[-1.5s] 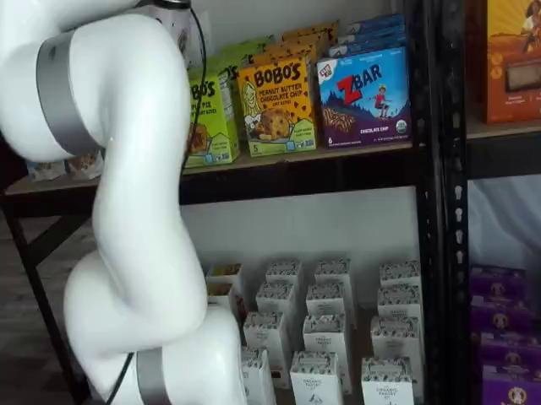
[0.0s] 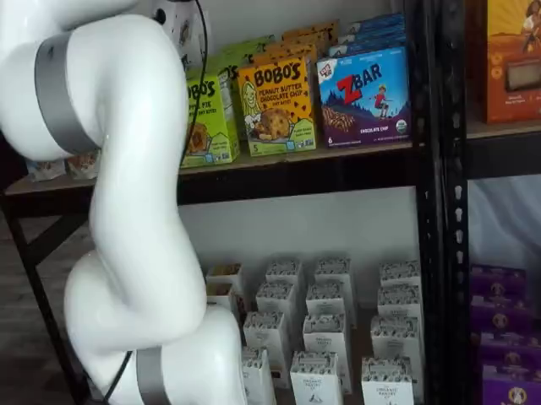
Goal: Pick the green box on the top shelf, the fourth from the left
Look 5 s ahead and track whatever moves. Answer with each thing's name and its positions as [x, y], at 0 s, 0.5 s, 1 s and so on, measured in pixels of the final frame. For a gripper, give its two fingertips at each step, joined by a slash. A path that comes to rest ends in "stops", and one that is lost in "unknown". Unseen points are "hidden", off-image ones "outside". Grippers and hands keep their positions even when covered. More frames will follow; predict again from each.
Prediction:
robot gripper: [172, 111]/[150, 111] [177, 104]/[158, 104] [181, 97]/[165, 97] [184, 95]/[169, 95] [186, 94]/[171, 94] [187, 96]/[173, 95] [189, 98]/[175, 97] [191, 100]/[176, 98] [194, 105]/[180, 102] [199, 111]/[183, 106] [199, 112]/[184, 106]

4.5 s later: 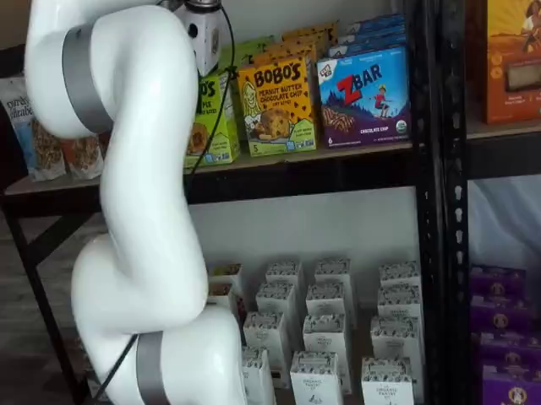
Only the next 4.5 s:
green Bobo's apple pie box: [205, 120] [205, 120] [205, 120] [205, 119] [205, 118] [204, 118] [203, 117] [197, 112] [191, 109] [188, 111]
robot gripper: [199, 111]/[183, 106] [199, 112]/[184, 106] [199, 112]/[184, 106] [200, 112]/[185, 106] [200, 112]/[185, 106] [198, 111]/[185, 105] [197, 109]/[183, 103] [192, 102]/[178, 97] [186, 97]/[172, 92] [183, 99]/[170, 94]

